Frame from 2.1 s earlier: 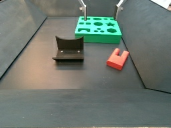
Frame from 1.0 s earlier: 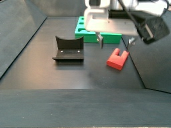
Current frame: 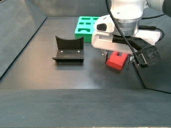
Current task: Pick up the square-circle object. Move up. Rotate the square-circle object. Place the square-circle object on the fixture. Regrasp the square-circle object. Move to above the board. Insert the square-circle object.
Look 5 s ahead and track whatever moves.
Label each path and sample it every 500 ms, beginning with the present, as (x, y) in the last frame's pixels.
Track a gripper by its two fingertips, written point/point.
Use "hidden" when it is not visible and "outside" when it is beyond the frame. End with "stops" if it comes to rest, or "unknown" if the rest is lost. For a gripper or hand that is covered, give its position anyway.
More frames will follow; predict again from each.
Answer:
red two-pronged square-circle object: (118, 59) (118, 59) (120, 59) (121, 58) (119, 48) (117, 40) (117, 38) (120, 39) (121, 40) (121, 41) (122, 43)
gripper: (107, 61)/(127, 66) (112, 63)/(121, 65) (114, 62)/(123, 64) (115, 62)/(124, 64) (116, 54)/(126, 56) (107, 40)/(117, 42) (108, 40)/(117, 43) (109, 39)/(116, 43) (111, 39)/(115, 44) (112, 39)/(113, 44) (114, 39)/(111, 44)

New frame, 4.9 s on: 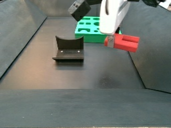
red two-pronged square-circle object: (122, 42) (121, 44) (119, 44) (117, 45) (116, 47) (113, 59) (111, 65) stops
gripper: (114, 39)/(111, 44) (115, 39)/(110, 43) (117, 40)/(108, 43) (117, 41)/(107, 42) (117, 44)/(107, 45) (115, 55)/(105, 56) (118, 60)/(99, 61) (120, 51)/(99, 52) (124, 39)/(101, 40) (122, 38)/(103, 43) (120, 37)/(106, 45)

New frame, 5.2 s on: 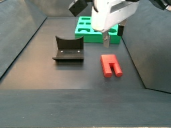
red two-pronged square-circle object: (111, 65) (111, 65) (111, 65) (111, 65) (111, 65) (111, 65) (111, 65) (111, 65) (111, 65) (111, 65) (112, 61)
gripper: (118, 36)/(107, 46) (115, 35)/(111, 47) (111, 35)/(115, 47) (107, 36)/(119, 46) (105, 37)/(122, 45) (102, 38)/(124, 44) (101, 40)/(125, 41) (102, 41)/(124, 40) (101, 51)/(122, 50) (100, 59)/(119, 59) (104, 61)/(113, 61)

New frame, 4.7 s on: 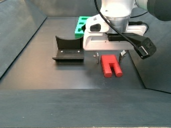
red two-pronged square-circle object: (111, 65) (112, 58) (114, 52) (118, 37) (122, 23) (103, 10) (90, 5) (81, 9) (76, 12) (73, 14) (70, 17)
gripper: (99, 62)/(118, 61) (104, 58)/(113, 58) (106, 49)/(115, 49) (108, 35)/(119, 35) (110, 22)/(122, 22) (95, 10)/(106, 11) (84, 5)/(94, 6) (75, 4)/(86, 5) (66, 12)/(77, 14) (63, 12)/(73, 13) (63, 12)/(74, 12)

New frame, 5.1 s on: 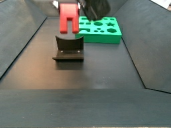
red two-pronged square-circle object: (69, 17) (70, 36) (69, 45) stops
gripper: (64, 14)/(74, 14) (65, 32)/(74, 31) (65, 41)/(73, 41) (61, 41)/(77, 41) (57, 32)/(77, 32) (55, 18)/(77, 17) (56, 4)/(78, 2) (56, 5)/(78, 3) (56, 6)/(78, 3) (56, 5)/(79, 4) (56, 4)/(80, 3)

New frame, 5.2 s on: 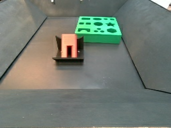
red two-pronged square-circle object: (69, 45) (69, 45) (69, 45) (69, 45) (69, 45) (72, 44) (78, 37) (87, 25) (99, 10) (102, 7) (104, 5)
gripper: (56, 4)/(80, 3) (56, 6)/(80, 5) (60, 25)/(81, 23) (61, 38)/(81, 36) (61, 44)/(80, 42) (67, 44)/(75, 44) (73, 37)/(82, 36) (82, 24)/(92, 24) (94, 8)/(105, 7) outside outside

